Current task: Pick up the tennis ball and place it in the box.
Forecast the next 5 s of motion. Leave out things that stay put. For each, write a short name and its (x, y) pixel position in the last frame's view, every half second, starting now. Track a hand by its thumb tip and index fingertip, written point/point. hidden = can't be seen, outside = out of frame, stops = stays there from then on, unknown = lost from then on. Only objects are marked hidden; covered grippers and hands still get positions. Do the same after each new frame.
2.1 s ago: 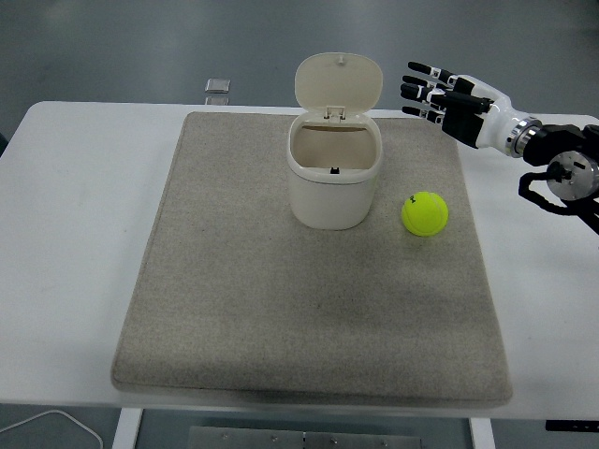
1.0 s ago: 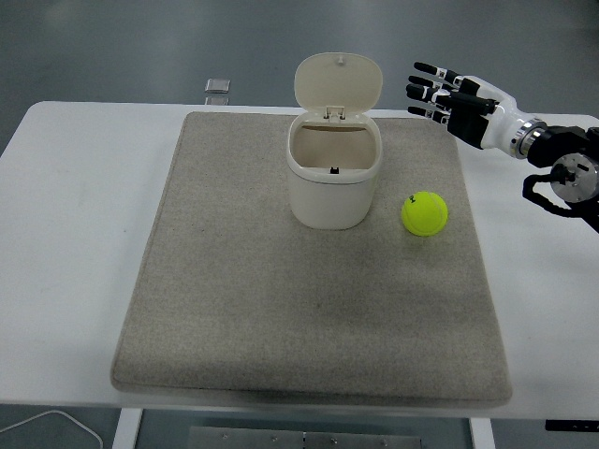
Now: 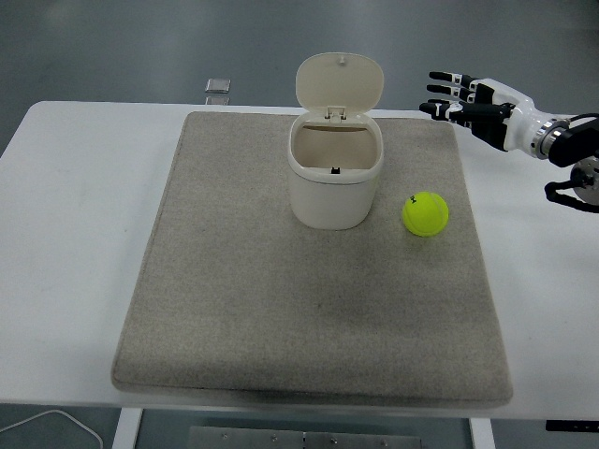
yellow tennis ball: (425, 213) (425, 213) (425, 213) (425, 213) (425, 213) (425, 213) (425, 213) (425, 213) (433, 196) (452, 153) (413, 135)
black and white robot hand: (420, 108)/(430, 75) (426, 119)/(432, 77) (434, 148)/(431, 93) (445, 191)/(423, 133) (440, 228)/(405, 172) (436, 242)/(400, 188) (430, 241)/(396, 192) (429, 238)/(399, 198) (433, 221)/(406, 185) (449, 180)/(423, 140) (413, 166)/(379, 122)

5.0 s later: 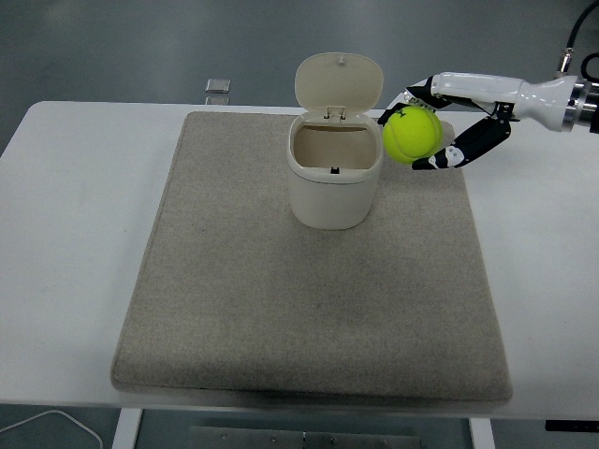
yellow tennis ball: (413, 135) (354, 136) (351, 130) (345, 134) (345, 132) (342, 143) (336, 165) stops
black and white robot hand: (413, 166)/(379, 122) (355, 166)/(322, 123) (350, 159)/(321, 118) (343, 162)/(315, 122) (344, 160)/(315, 118) (347, 161)/(313, 108) (386, 154)/(347, 90) (442, 135)/(405, 72) (475, 116)/(452, 60) (463, 96)/(456, 52) (454, 74)/(449, 35)

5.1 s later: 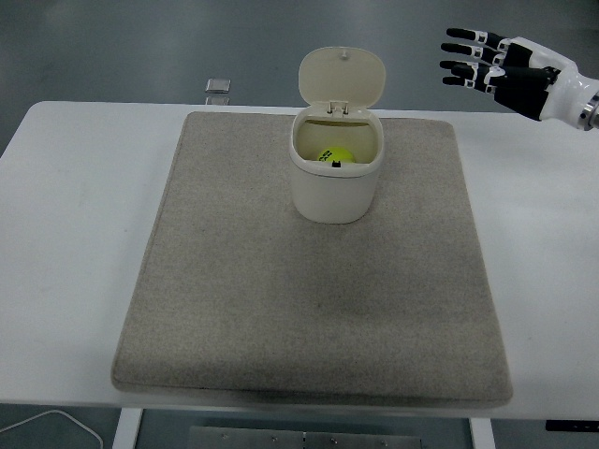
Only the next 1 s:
black and white robot hand: (452, 70)/(447, 32) (469, 42)/(469, 7) (461, 39)/(465, 12)

